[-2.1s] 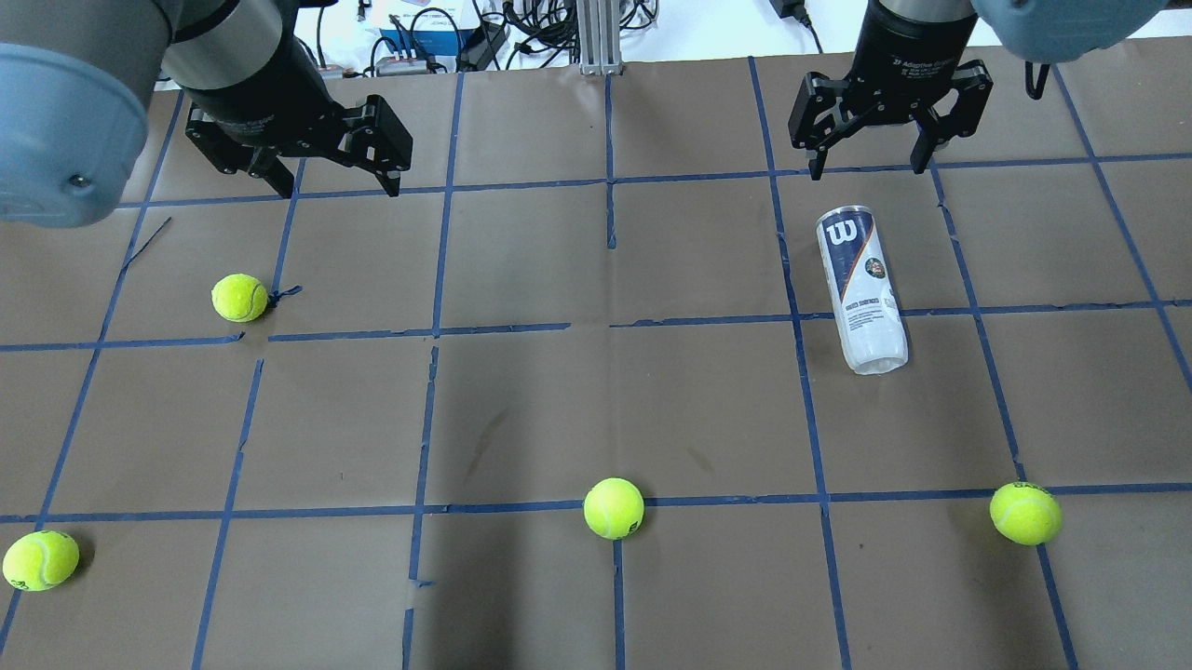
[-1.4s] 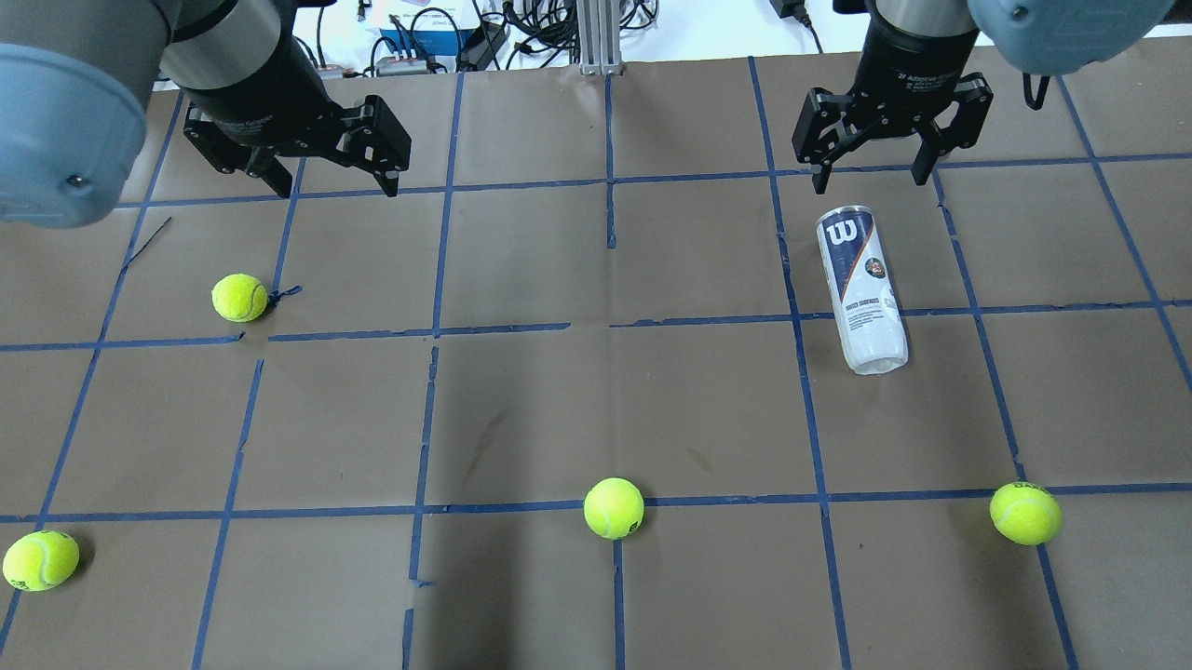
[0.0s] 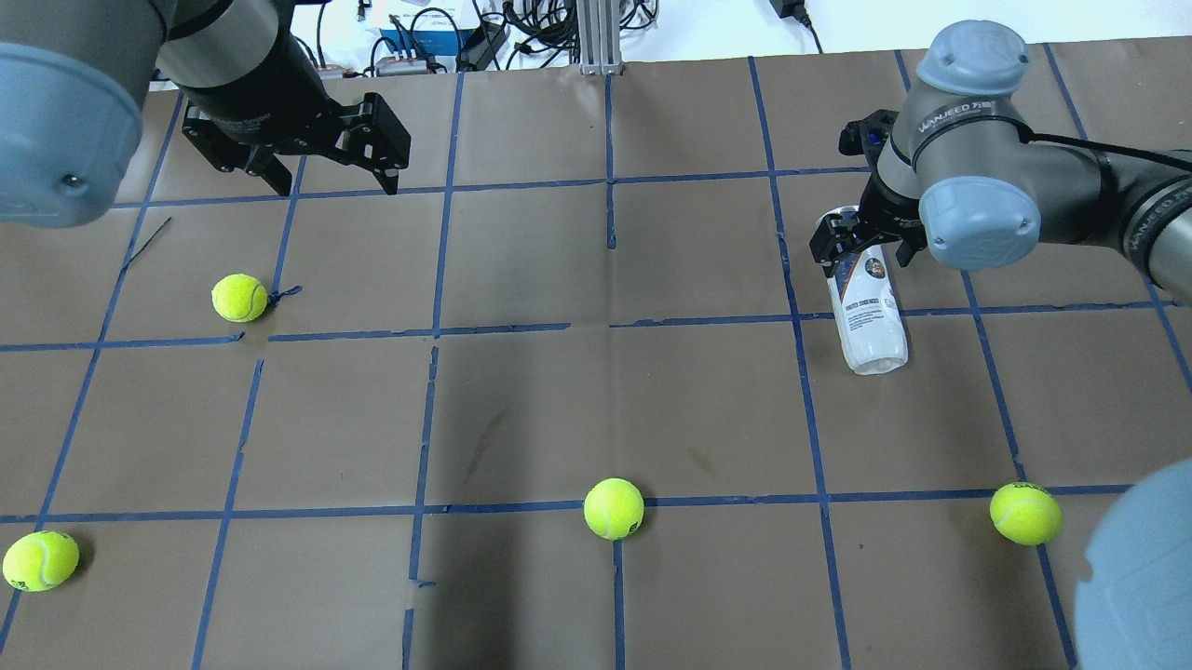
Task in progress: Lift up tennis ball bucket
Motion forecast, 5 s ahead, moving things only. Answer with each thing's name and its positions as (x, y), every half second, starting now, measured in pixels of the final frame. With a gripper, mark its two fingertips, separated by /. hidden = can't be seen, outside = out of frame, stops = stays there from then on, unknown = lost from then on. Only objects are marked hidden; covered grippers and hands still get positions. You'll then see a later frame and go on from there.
white and blue tennis ball can: (862, 290) (862, 290) (862, 289) (862, 287) (842, 258) (744, 205) (637, 203) (615, 210) (614, 222) (600, 229) (600, 229)
robot's left gripper: (294, 188)/(390, 186) (294, 189)/(391, 187) (294, 189)/(391, 187) (294, 189)/(391, 187) (295, 189)/(391, 188) (295, 189)/(391, 188) (294, 189)/(391, 187) (293, 189)/(389, 187) (292, 189)/(389, 188) (290, 192)/(388, 192) (268, 196)/(359, 190)
robot's right gripper: (830, 269)/(898, 260) (832, 279)/(897, 271) (827, 286)/(889, 279) (835, 287)/(878, 282) (819, 259)/(858, 250) (722, 218)/(749, 190) (618, 218)/(627, 182) (608, 229)/(606, 192) (609, 243)/(604, 204) (604, 248)/(596, 192) (605, 217)/(599, 157)

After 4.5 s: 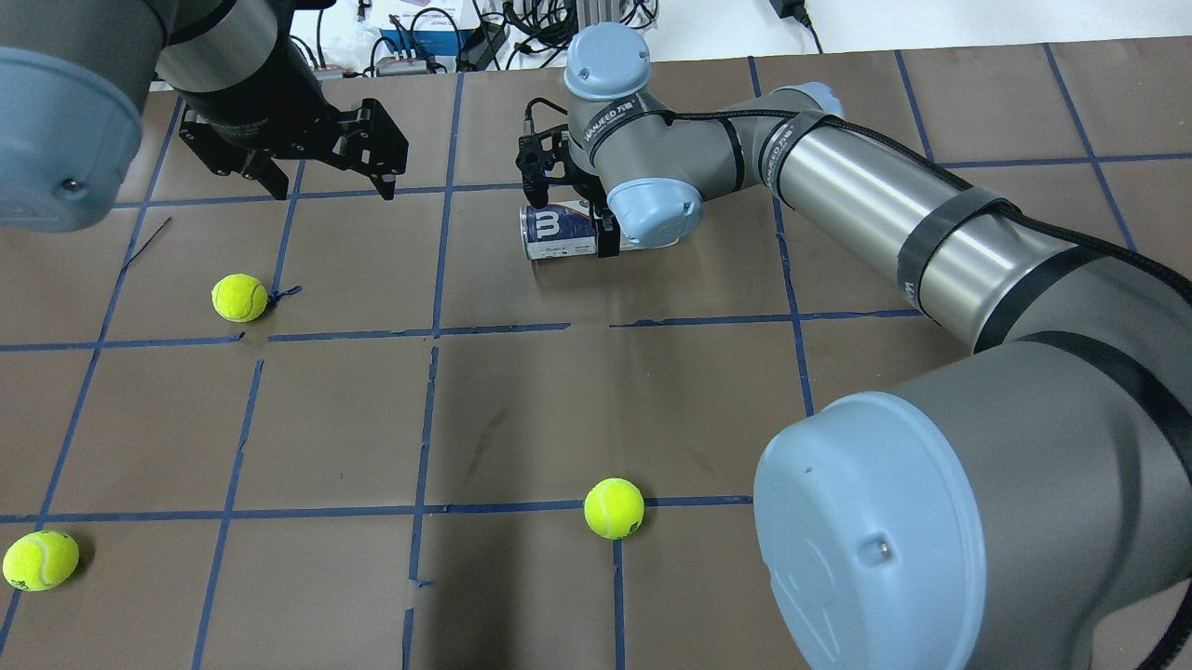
white and blue tennis ball can: (600, 229) (600, 229) (600, 229) (600, 229) (600, 229) (600, 229) (600, 229) (599, 228) (598, 219) (606, 187) (561, 171)
robot's left gripper: (290, 192)/(387, 191) (270, 196)/(360, 191) (311, 187)/(384, 167) (388, 188)/(444, 163) (453, 204)/(498, 173) (508, 223)/(546, 190) (526, 241)/(564, 209) (533, 241)/(565, 213) (555, 206)/(563, 197) (570, 150)/(572, 148) (549, 126)/(552, 124)
robot's right gripper: (604, 248)/(596, 192) (605, 219)/(599, 159) (651, 135)/(680, 71) (758, 156)/(833, 128) (793, 192)/(884, 183) (802, 193)/(896, 188) (802, 185)/(895, 180) (803, 183)/(896, 178) (806, 190)/(898, 183) (813, 172)/(908, 161) (790, 188)/(882, 186)

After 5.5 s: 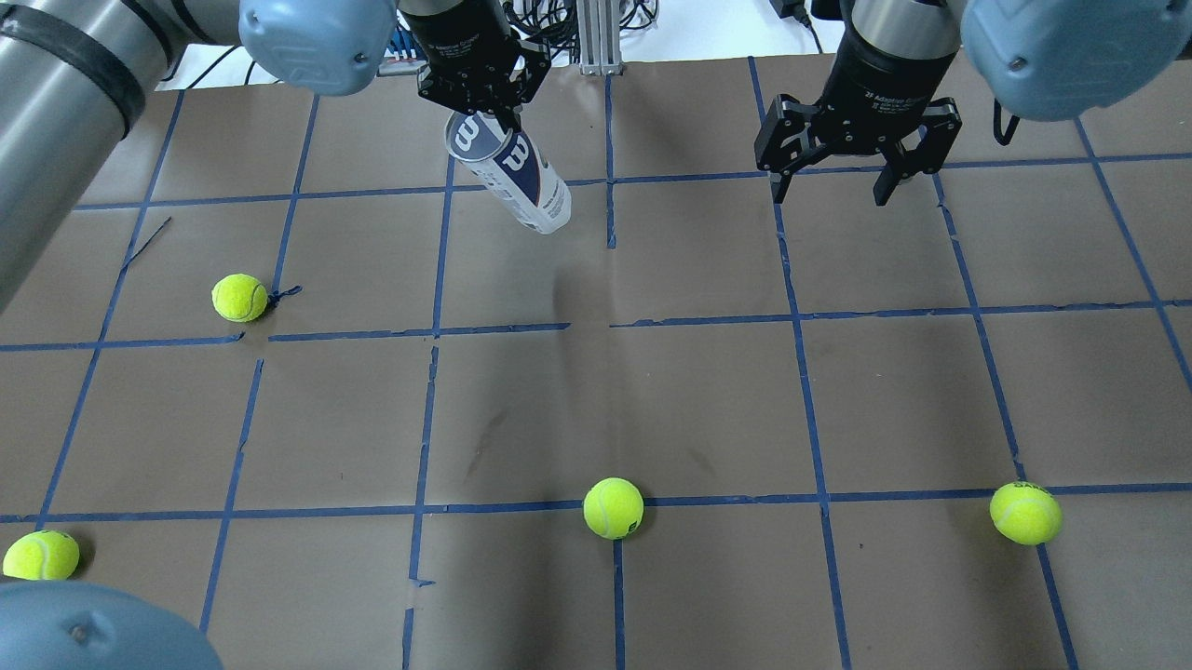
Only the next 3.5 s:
white and blue tennis ball can: (509, 171) (483, 188) (482, 195) (486, 204) stops
robot's left gripper: (509, 128)/(513, 127) (487, 153)/(490, 154) (493, 163)/(496, 164) (487, 163)/(507, 173) (462, 134)/(520, 161) (369, 147)/(440, 172) (297, 210)/(382, 218) (285, 219)/(379, 222)

